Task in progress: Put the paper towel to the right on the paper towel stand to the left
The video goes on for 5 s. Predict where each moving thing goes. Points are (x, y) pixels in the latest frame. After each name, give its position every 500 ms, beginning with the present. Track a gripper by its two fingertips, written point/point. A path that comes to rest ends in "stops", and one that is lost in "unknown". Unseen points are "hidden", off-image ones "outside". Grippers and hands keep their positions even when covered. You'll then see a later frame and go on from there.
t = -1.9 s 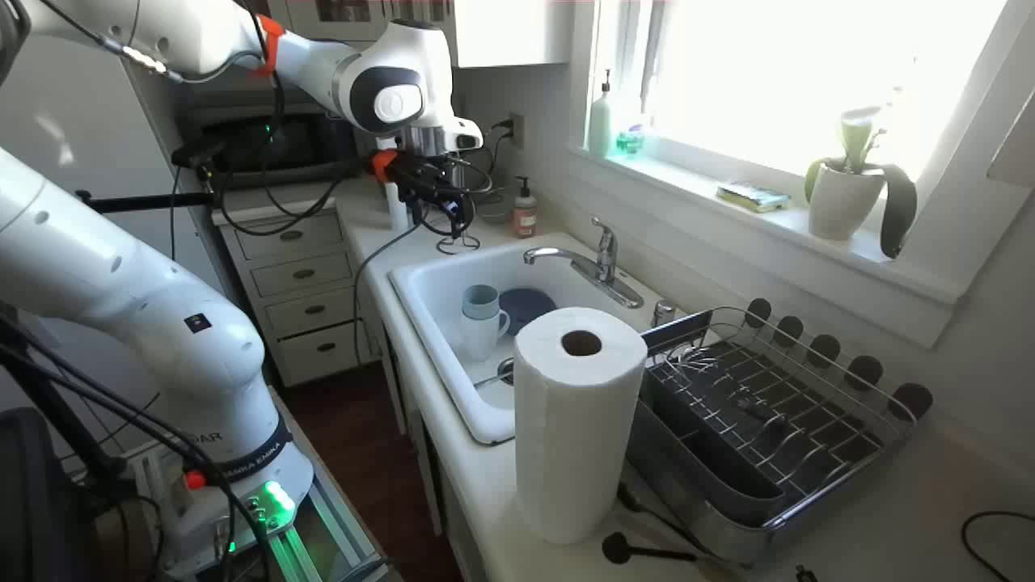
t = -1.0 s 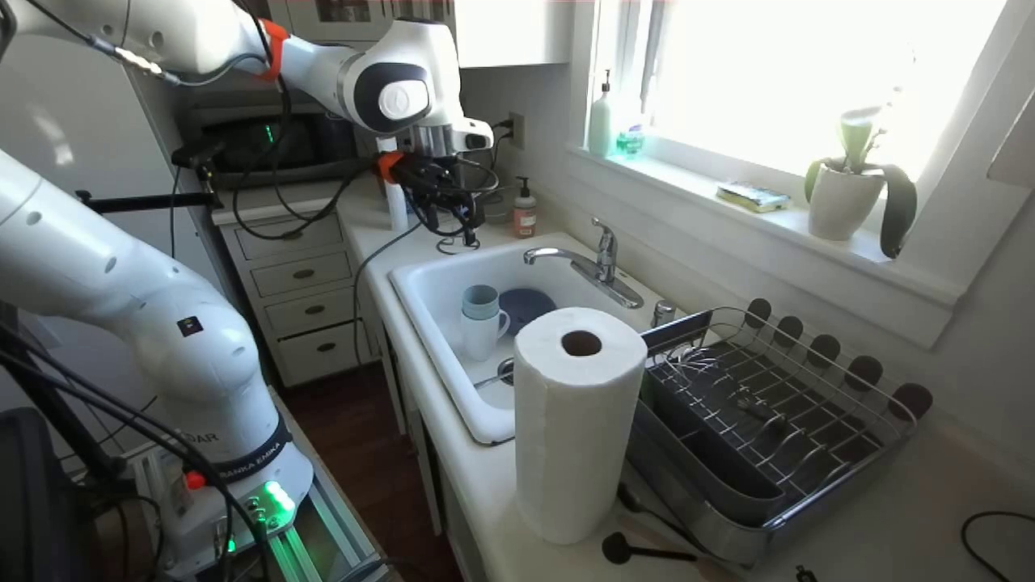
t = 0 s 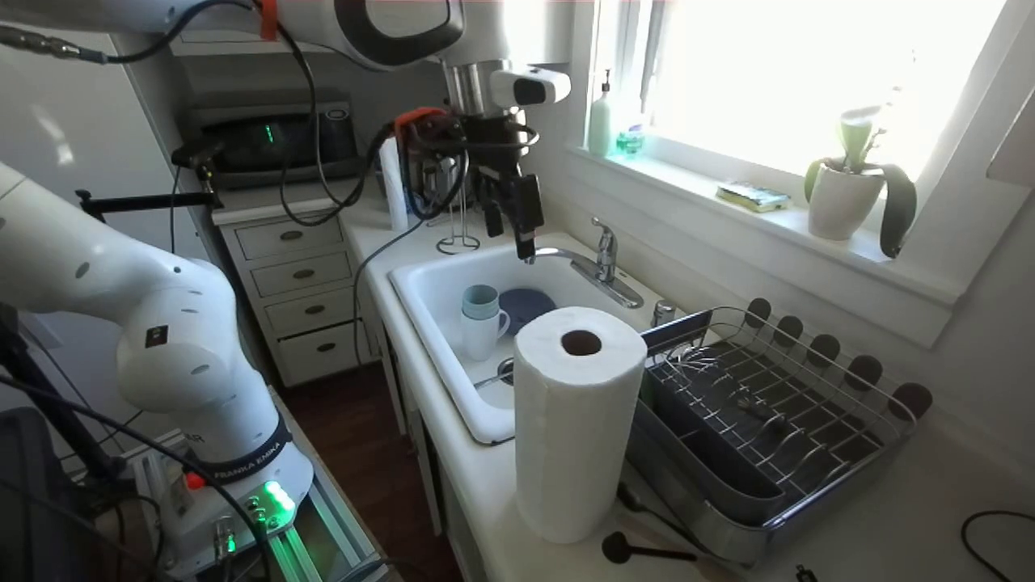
white paper towel roll: (574, 424) (574, 424) (574, 424) (574, 424) (574, 424) (574, 424) (574, 423) (572, 413) (564, 356) (531, 233) (474, 137)
gripper: (527, 257)/(499, 237) (545, 279)/(519, 252) (562, 314)/(532, 280) (573, 332)/(542, 294) (584, 343)/(553, 307) (582, 347)/(555, 316) (579, 342)/(558, 319) (570, 332)/(562, 323) (564, 276)/(559, 271) (509, 129)/(501, 129) (428, 44)/(420, 47)

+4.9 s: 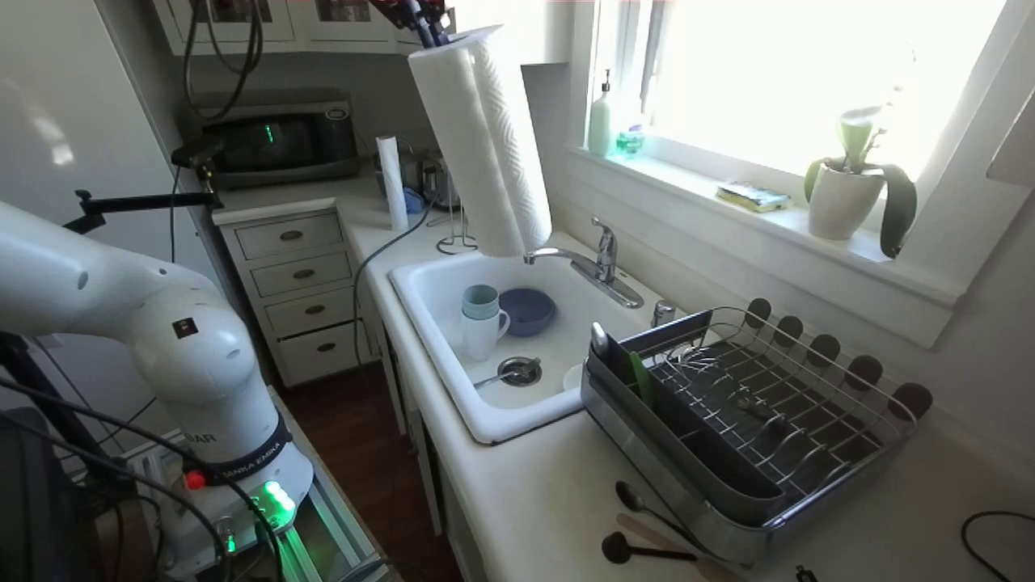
white paper towel roll: (485, 141) (443, 128) (413, 118) (427, 103) (445, 74) (425, 74) (428, 77) (436, 86) (438, 93) stops
gripper: (449, 55)/(441, 57) (384, 44)/(377, 47) (378, 51)/(371, 54) (390, 38)/(384, 42) (420, 18)/(415, 22) (403, 23)/(398, 26) (407, 19)/(402, 22) (415, 34)/(411, 36) (418, 43)/(414, 45) stops

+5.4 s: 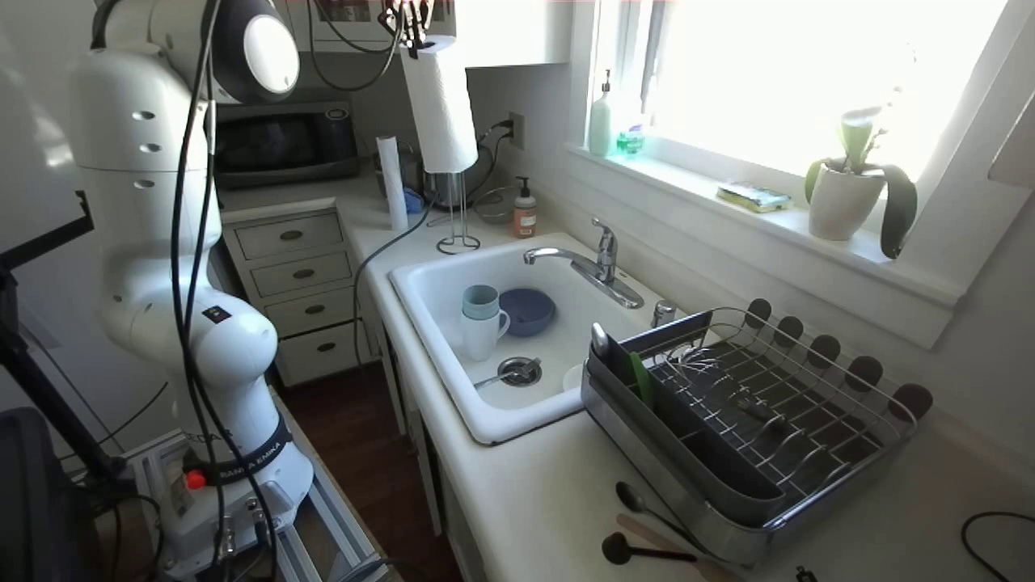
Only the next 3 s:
white paper towel roll: (440, 103) (445, 131) (449, 162) (453, 196) stops
gripper: (422, 53)/(417, 56) (424, 61)/(419, 63) (431, 58)/(413, 68) (430, 46)/(400, 61) (402, 24)/(362, 36) (377, 29)/(329, 40) (378, 34)/(330, 45)

